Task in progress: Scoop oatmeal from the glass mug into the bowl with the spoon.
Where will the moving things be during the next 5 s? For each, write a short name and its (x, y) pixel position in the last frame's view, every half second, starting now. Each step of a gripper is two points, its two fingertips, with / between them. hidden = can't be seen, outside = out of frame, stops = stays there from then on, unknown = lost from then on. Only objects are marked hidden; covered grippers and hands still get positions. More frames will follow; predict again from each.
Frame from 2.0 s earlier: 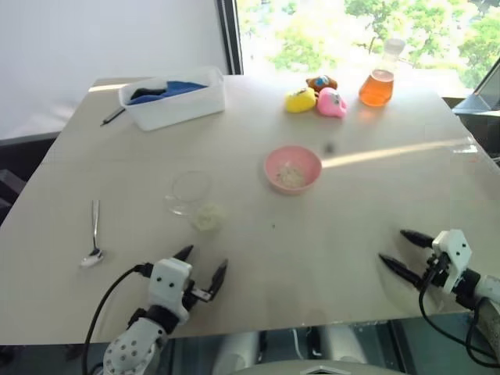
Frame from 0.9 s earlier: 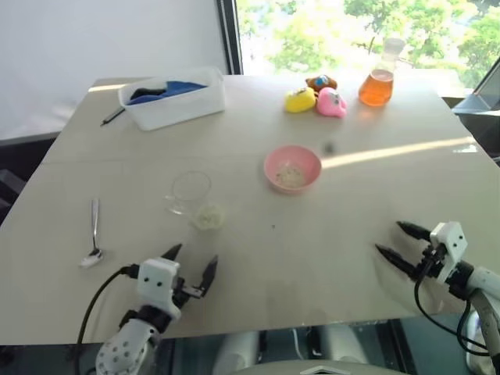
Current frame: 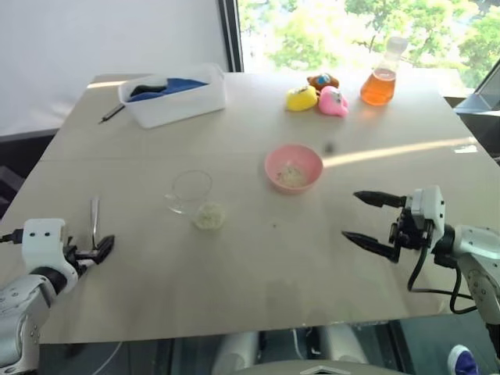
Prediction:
metal spoon: (94, 237) (109, 233) (98, 236) (143, 104) (253, 116) (279, 130) (282, 132) (286, 137) (336, 138) (337, 140) (344, 138)
left gripper: (72, 237)/(114, 235) (109, 235)/(114, 235) (100, 234)/(105, 234) (140, 118)/(146, 118) (242, 126)/(245, 130) (264, 138)/(268, 142) (269, 141)/(272, 145) (248, 130)/(263, 152) (145, 198)/(166, 204) (142, 208)/(164, 215) (153, 195)/(173, 203)
right gripper: (341, 232)/(352, 194) (340, 227)/(352, 190) (336, 223)/(348, 187) (329, 185)/(347, 154) (295, 126)/(314, 116) (283, 103)/(300, 104) (294, 104)/(299, 104) (298, 107)/(302, 106) (353, 110)/(358, 109) (354, 113)/(359, 112) (359, 110)/(364, 109)

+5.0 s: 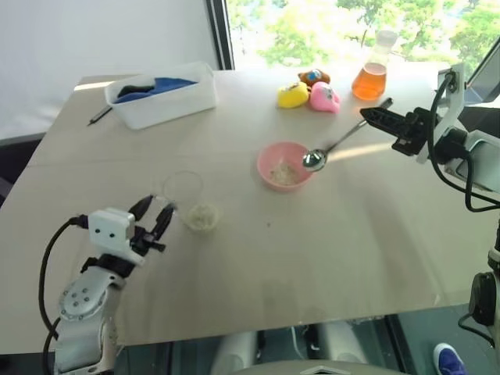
metal spoon: (344, 138) (344, 138) (317, 138) (283, 140) (258, 169) (256, 168) (263, 160) (269, 154) (278, 148) (286, 145) (289, 149)
glass mug: (196, 201) (185, 216) (212, 198) (240, 181) (248, 179) (250, 179) (251, 179) stops
left gripper: (153, 195)/(173, 203) (162, 192)/(167, 196) (187, 176)/(192, 180) (218, 157)/(222, 161) (231, 151)/(234, 156) (234, 151)/(237, 156) stops
right gripper: (359, 110)/(364, 109) (360, 109)/(365, 108) (329, 110)/(334, 109) (290, 113)/(295, 111) (259, 145)/(264, 142) (255, 144)/(260, 140) (262, 137)/(267, 134) (270, 130)/(275, 127) (281, 123)/(286, 121) (294, 118)/(299, 116) (303, 121)/(308, 119)

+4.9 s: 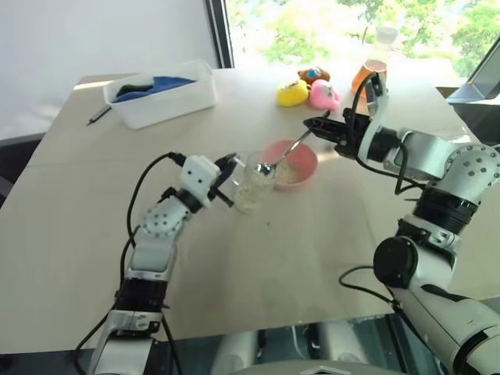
metal spoon: (289, 150) (287, 147) (290, 144) (299, 130) (302, 128) (300, 122) (297, 118) (277, 132) (256, 152) (249, 174) (245, 183)
glass mug: (254, 182) (252, 182) (250, 183) (245, 184) (239, 186) stops
left gripper: (235, 153)/(237, 159) (232, 155)/(235, 160) (229, 156)/(232, 162) (223, 158)/(226, 164) (217, 162)/(220, 168) (214, 166)/(218, 171) (214, 167)/(218, 172) (214, 168)/(218, 173) (215, 170)/(219, 175) (214, 171)/(218, 176) (209, 186)/(218, 192)
right gripper: (303, 122)/(308, 120) (302, 120)/(307, 118) (306, 117)/(311, 115) (322, 104)/(327, 102) (325, 103)/(329, 100) (308, 95)/(312, 92) (298, 94)/(303, 92) (280, 106)/(284, 104) (258, 125)/(262, 123) (256, 115)/(275, 109) (264, 111)/(287, 104)

